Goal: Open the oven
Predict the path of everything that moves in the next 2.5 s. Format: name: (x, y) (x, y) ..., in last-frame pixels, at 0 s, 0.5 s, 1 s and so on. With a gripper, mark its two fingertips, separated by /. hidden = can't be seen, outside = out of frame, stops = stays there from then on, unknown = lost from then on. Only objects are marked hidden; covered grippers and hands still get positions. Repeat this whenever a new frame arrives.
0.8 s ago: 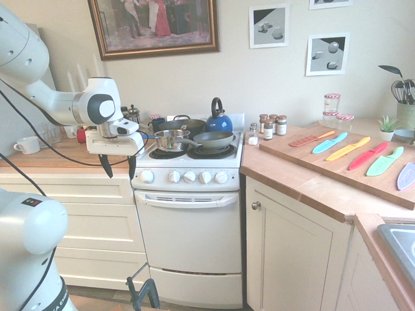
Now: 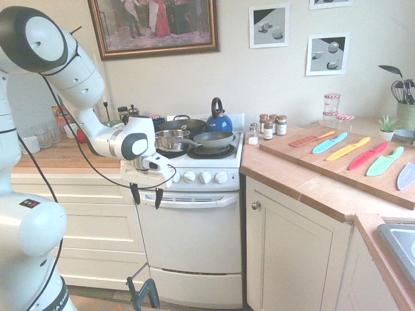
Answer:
white oven door: (191, 231) (191, 231) (191, 231) (191, 231) (189, 235) (187, 240)
robot gripper: (138, 205)/(157, 209) (151, 197)/(170, 197) (156, 203)/(175, 200) (158, 207)/(176, 201) (158, 225)/(177, 217) (159, 246)/(177, 236)

